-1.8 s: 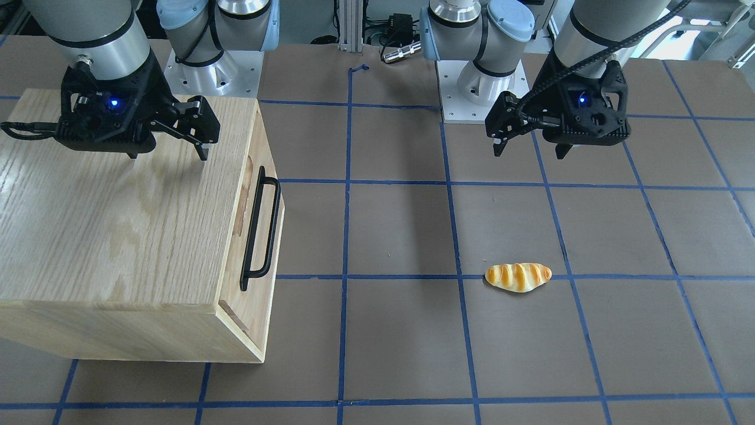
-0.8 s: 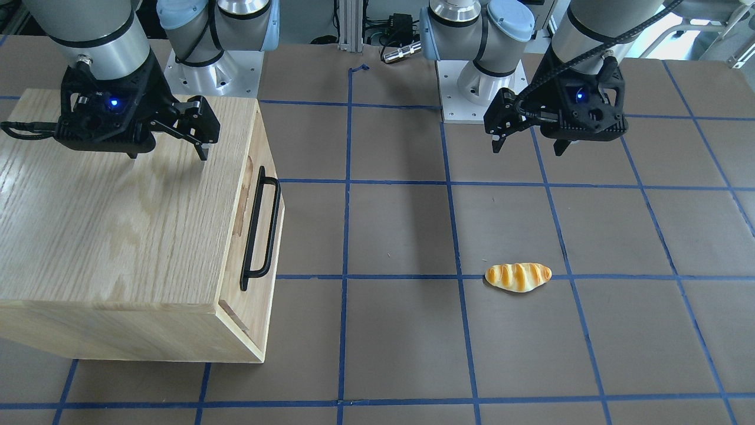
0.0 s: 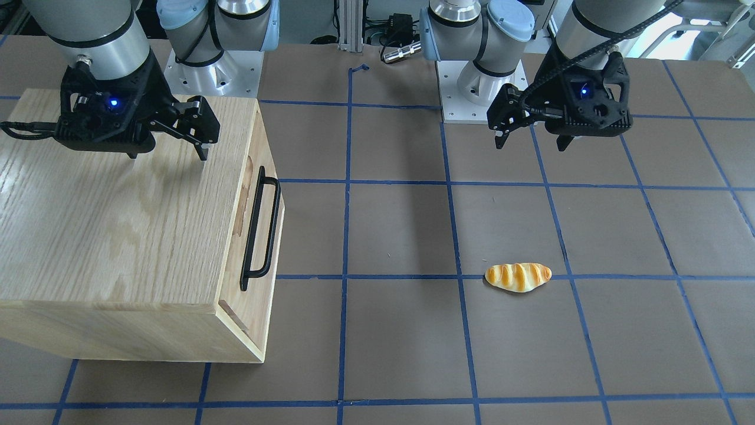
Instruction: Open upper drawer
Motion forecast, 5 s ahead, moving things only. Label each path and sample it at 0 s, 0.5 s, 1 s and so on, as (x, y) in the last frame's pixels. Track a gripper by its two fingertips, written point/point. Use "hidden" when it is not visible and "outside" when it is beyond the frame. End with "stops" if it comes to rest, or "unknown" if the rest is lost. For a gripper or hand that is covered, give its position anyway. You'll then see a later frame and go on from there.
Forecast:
robot's left gripper: (562, 138)/(503, 138) (564, 139)/(505, 138) (558, 143)/(500, 143) (503, 159)/(445, 158) (438, 190)/(382, 185) (380, 209)/(325, 201) (351, 220)/(298, 210) (337, 221)/(284, 210) (327, 219)/(275, 206) (322, 226)/(271, 213) (325, 229)/(273, 217)

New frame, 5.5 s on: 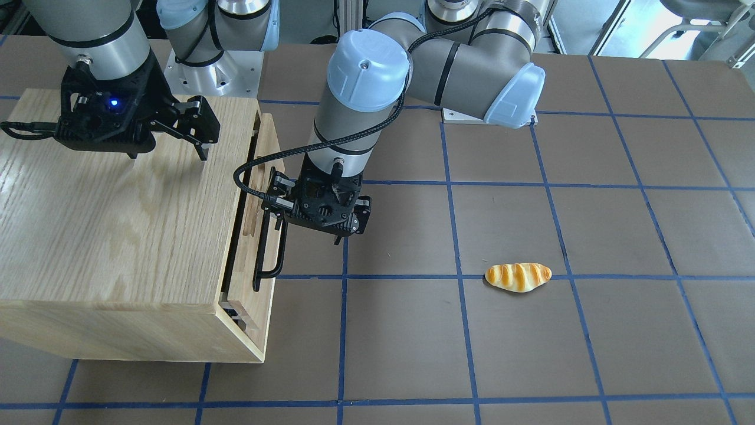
wooden drawer with black handle: (157, 223) (164, 223) (171, 223) (181, 223) (198, 224) (215, 224) (218, 224) (219, 224) (220, 224) (225, 224) (229, 224)
robot's left gripper: (337, 233)/(285, 222) (345, 230)/(292, 220) (352, 232)/(299, 221) (361, 234)/(309, 222) (380, 238)/(327, 227) (396, 237)/(343, 225) (412, 238)/(359, 226) (410, 239)/(356, 226) (399, 241)/(346, 228) (394, 243)/(342, 229) (401, 247)/(349, 234)

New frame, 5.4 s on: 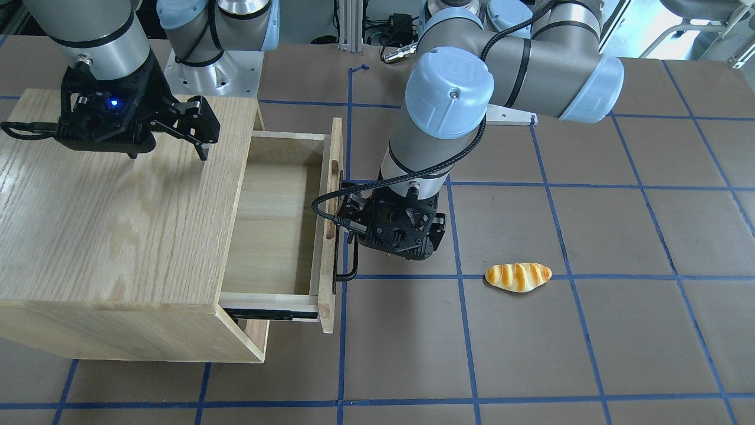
wooden drawer with black handle: (232, 224) (237, 224) (244, 224) (252, 225) (259, 225) stops
robot's left gripper: (409, 247)/(356, 234) (415, 245)/(363, 234) (417, 242)/(365, 230) (423, 243)/(371, 230) (436, 243)/(383, 230) (438, 237)/(385, 224) (451, 209)/(395, 196) (515, 169)/(454, 162) (564, 146)/(503, 145) (565, 139)/(506, 139) (564, 138)/(505, 138)

